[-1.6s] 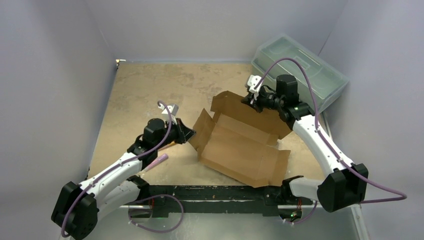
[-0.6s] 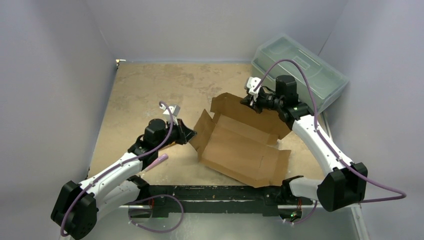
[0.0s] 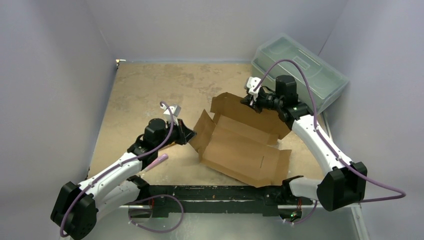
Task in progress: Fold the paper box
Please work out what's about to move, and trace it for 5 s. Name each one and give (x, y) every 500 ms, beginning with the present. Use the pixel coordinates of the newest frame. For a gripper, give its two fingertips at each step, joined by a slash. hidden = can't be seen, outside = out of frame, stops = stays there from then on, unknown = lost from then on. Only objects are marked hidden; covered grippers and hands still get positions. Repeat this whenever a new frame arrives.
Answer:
brown cardboard box: (243, 141) (243, 136) (243, 131) (241, 129) (240, 130) (238, 129) (239, 127) (240, 124) (241, 127) (241, 131) (241, 133)
robot's left gripper: (195, 133)/(196, 133) (197, 126)/(198, 126) (196, 119)/(196, 120) (194, 118)/(195, 118) (192, 121)/(192, 121) (195, 121)/(195, 121) (201, 116)/(202, 117) (201, 116)/(201, 116) (199, 122)/(199, 122) (197, 127)/(198, 128) (196, 131)/(197, 131)
robot's right gripper: (241, 101)/(241, 101) (243, 101)/(243, 101) (242, 101)/(242, 100) (243, 100)/(243, 100) (240, 103)/(240, 103) (243, 96)/(243, 96) (244, 93)/(244, 93) (234, 88)/(234, 88) (226, 97)/(226, 97) (228, 100)/(228, 99) (227, 103)/(227, 103)

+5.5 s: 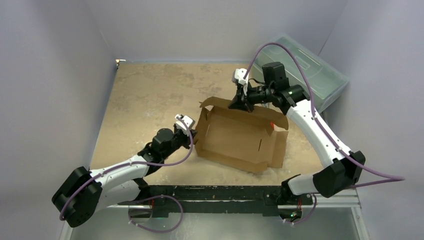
robot's left gripper: (196, 131)/(197, 131) (190, 130)/(199, 134) (179, 136)/(193, 136) (187, 148)/(199, 143) (197, 155)/(205, 151) (202, 143)/(206, 141) (201, 143)/(206, 140) (198, 140)/(204, 136) (192, 135)/(201, 131) (177, 128)/(194, 127) (184, 123)/(190, 123)
robot's right gripper: (228, 106)/(228, 106) (228, 108)/(228, 108) (233, 101)/(233, 100) (240, 87)/(241, 86) (242, 84)/(242, 84) (237, 91)/(237, 90) (234, 95)/(234, 95) (232, 102)/(232, 102) (233, 102)/(234, 102) (237, 99)/(237, 99) (237, 100)/(237, 99)

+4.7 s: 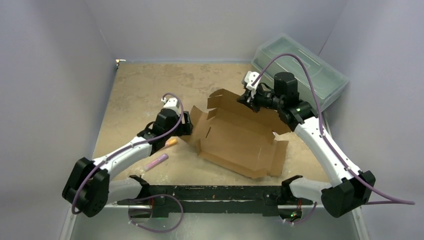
brown cardboard box: (240, 135) (238, 136) (240, 130) (239, 127) (240, 123) (240, 122) (241, 122) (242, 123) (242, 127) (244, 127) (246, 118)
robot's left gripper: (178, 126)/(192, 126) (189, 121)/(190, 121) (191, 116)/(192, 116) (196, 113)/(196, 113) (198, 110)/(198, 110) (200, 110)/(201, 111) (203, 104)/(204, 104) (204, 102)/(205, 103) (202, 113)/(203, 114) (205, 114)/(205, 115) (207, 109)/(207, 109)
robot's right gripper: (237, 99)/(238, 99) (237, 100)/(237, 99) (238, 91)/(239, 90) (238, 92)/(238, 92) (238, 86)/(238, 86) (239, 84)/(239, 84) (238, 83)/(238, 83) (237, 89)/(237, 88) (237, 94)/(237, 93) (235, 92)/(235, 91) (233, 83)/(233, 83)

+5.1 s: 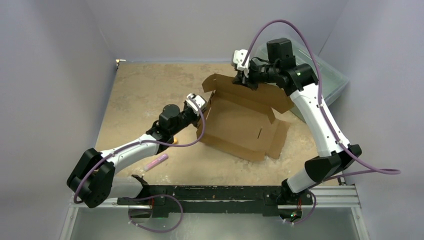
brown cardboard box: (246, 117) (245, 120) (244, 121) (243, 123) (242, 128) (241, 126) (249, 120) (257, 117) (262, 116) (262, 115) (259, 114)
robot's left gripper: (207, 108)/(207, 108) (205, 108)/(206, 109) (206, 108)/(206, 108) (206, 107)/(207, 107) (211, 107)/(211, 108) (213, 103)/(214, 104) (217, 101)/(217, 102) (218, 101)/(218, 101) (217, 102)/(218, 102) (218, 101)/(219, 101) (215, 99)/(219, 100)
robot's right gripper: (232, 82)/(232, 81) (231, 87)/(231, 86) (230, 89)/(230, 88) (230, 91)/(230, 90) (234, 94)/(234, 93) (246, 95)/(257, 80) (228, 139)/(230, 119) (214, 153)/(217, 137) (218, 147)/(221, 139) (224, 137)/(224, 136) (225, 136)/(225, 136)

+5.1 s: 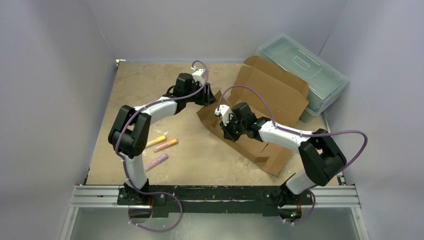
robot's left gripper: (211, 99)/(216, 100) (188, 105)/(201, 106) (189, 121)/(200, 119) (200, 113)/(202, 112) (205, 111)/(205, 111) (212, 119)/(214, 119) (213, 114)/(217, 114) (214, 115)/(216, 113) (213, 117)/(216, 115) (214, 120)/(218, 119) (215, 119)/(219, 118)

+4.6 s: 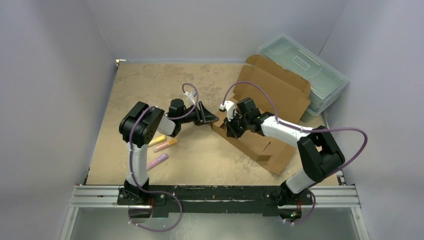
robot's right gripper: (228, 134)/(228, 134) (228, 133)/(231, 131) (244, 111)/(250, 105) (264, 89)/(275, 80) (294, 63)/(309, 55) (290, 74)/(298, 69) (289, 75)/(289, 75) (283, 73)/(283, 73) stops

